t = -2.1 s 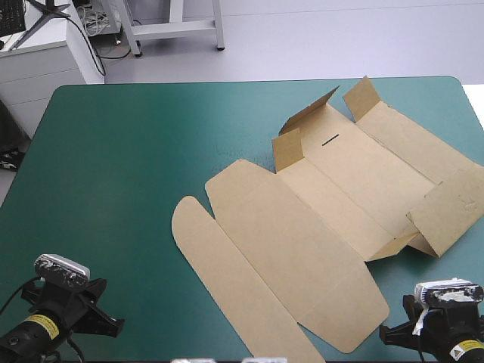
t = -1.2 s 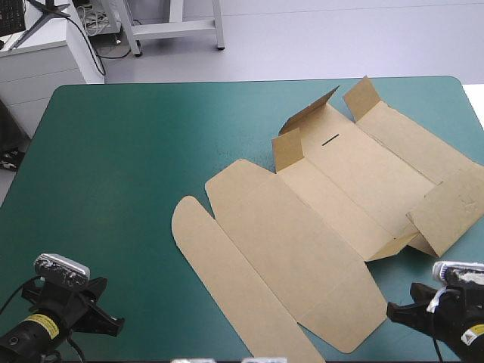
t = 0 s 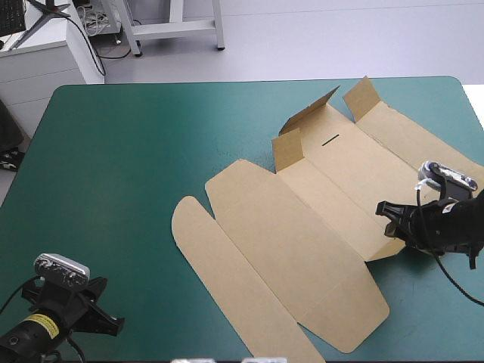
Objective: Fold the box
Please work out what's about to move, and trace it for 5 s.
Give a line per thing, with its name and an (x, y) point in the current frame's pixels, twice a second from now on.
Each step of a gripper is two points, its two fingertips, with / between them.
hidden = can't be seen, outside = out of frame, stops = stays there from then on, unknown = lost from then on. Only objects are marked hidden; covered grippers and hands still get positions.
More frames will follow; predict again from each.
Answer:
brown cardboard box: (327, 221) (327, 221) (327, 221) (327, 221) (327, 225) (320, 228) (327, 222) (297, 226) (257, 233) (225, 239) (227, 239)
right gripper: (386, 233)/(399, 224) (400, 228)/(422, 229) (388, 228)/(417, 245) (382, 240)/(410, 262) (387, 248)/(397, 254) (392, 225)/(397, 226) (376, 173)/(380, 172) (329, 162)/(332, 159) (276, 162)/(278, 158) (233, 162)/(234, 156) (234, 165)/(236, 151)

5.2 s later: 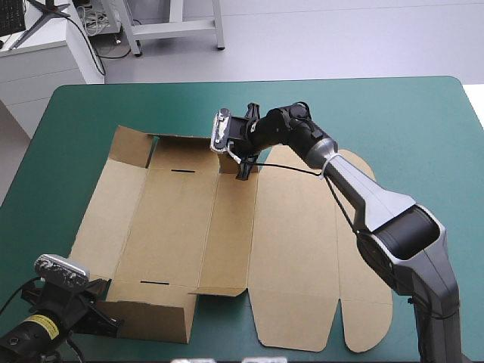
left gripper: (97, 286)/(103, 283) (97, 286)/(103, 283) (96, 286)/(102, 283) (95, 286)/(101, 283) (94, 271)/(100, 268) (104, 209)/(110, 206) (37, 205)/(43, 205) (26, 208)/(29, 211) (44, 205)/(42, 211) (63, 206)/(55, 215) (88, 228)/(64, 238)
right gripper: (234, 166)/(237, 148) (274, 139)/(282, 119) (344, 114)/(363, 101) (400, 163)/(423, 156) (434, 250)/(452, 249) (423, 262)/(440, 260) (422, 253)/(438, 253) (422, 250)/(438, 250) stops

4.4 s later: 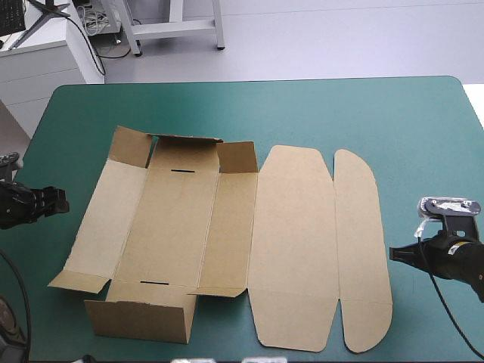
brown cardboard box: (228, 239) (228, 239) (228, 239) (228, 239) (228, 239) (229, 238) (236, 237) (259, 232) (279, 228) (289, 222) (300, 219)
left gripper: (60, 203)/(54, 212) (86, 227)/(62, 238) (101, 231)/(78, 241) (116, 235)/(94, 243) (120, 234)/(104, 240) (123, 232)/(114, 237) (124, 234)/(118, 236) (164, 194)/(160, 193) (201, 159)/(198, 156) (230, 144)/(229, 139) (261, 136)/(261, 130)

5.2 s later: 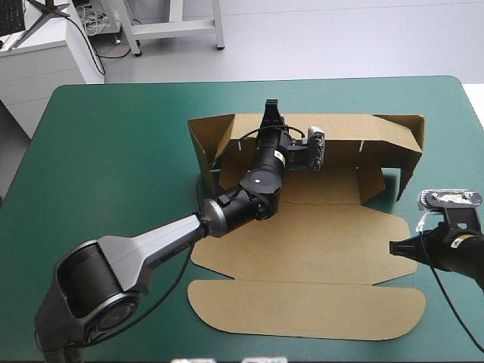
right gripper: (420, 242)/(437, 242) (433, 225)/(450, 223) (432, 227)/(455, 224) (421, 211)/(447, 209) (409, 170)/(435, 170) (398, 126)/(424, 127) (393, 117)/(418, 120) (396, 145)/(423, 147) (390, 162)/(415, 161) (379, 172)/(401, 169) (370, 177)/(389, 173)

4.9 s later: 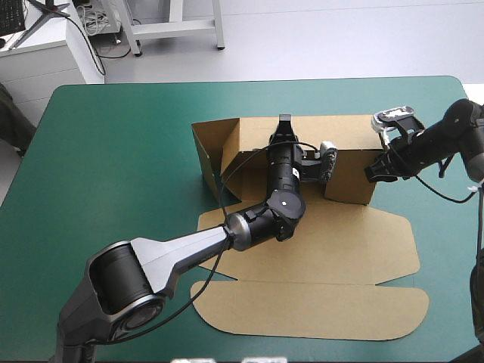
brown cardboard box: (304, 226) (306, 225) (308, 224) (310, 224) (311, 224) (312, 224) (306, 210) (297, 237) (288, 243) (279, 222) (278, 217)
left gripper: (284, 144)/(284, 139) (285, 144)/(285, 139) (285, 144)/(285, 138) (288, 145)/(288, 137) (297, 149)/(298, 133) (305, 151)/(308, 128) (282, 104)/(312, 101) (117, 104)/(127, 104) (53, 133)/(59, 133) (57, 145)/(63, 145) (60, 147)/(66, 147)
right gripper: (371, 179)/(390, 175) (367, 169)/(384, 167) (363, 159)/(377, 160) (360, 151)/(371, 154) (356, 147)/(367, 151) (352, 144)/(362, 148) (354, 133)/(363, 135) (350, 151)/(358, 150) (341, 156)/(349, 155) (332, 155)/(350, 155) (338, 114)/(369, 114)

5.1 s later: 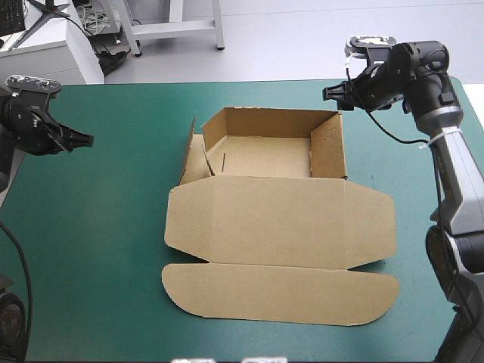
brown cardboard box: (278, 217) (278, 217) (283, 220) (291, 221) (298, 185) (303, 166) (301, 166) (290, 169) (279, 176) (272, 186) (265, 195)
left gripper: (60, 147)/(66, 147) (60, 147)/(66, 147) (61, 149)/(67, 149) (61, 150)/(67, 150) (72, 155)/(78, 155) (88, 162)/(92, 162) (140, 135)/(141, 138) (171, 113)/(170, 119) (180, 110)/(178, 118) (187, 114)/(184, 122) (195, 118)/(190, 125)
right gripper: (340, 108)/(372, 108) (337, 124)/(362, 124) (335, 143)/(349, 142) (337, 149)/(343, 147) (361, 116)/(367, 115) (377, 100)/(383, 100) (377, 99)/(383, 99) (362, 107)/(369, 107) (346, 115)/(353, 115) (334, 120)/(340, 119) (321, 125)/(328, 124)

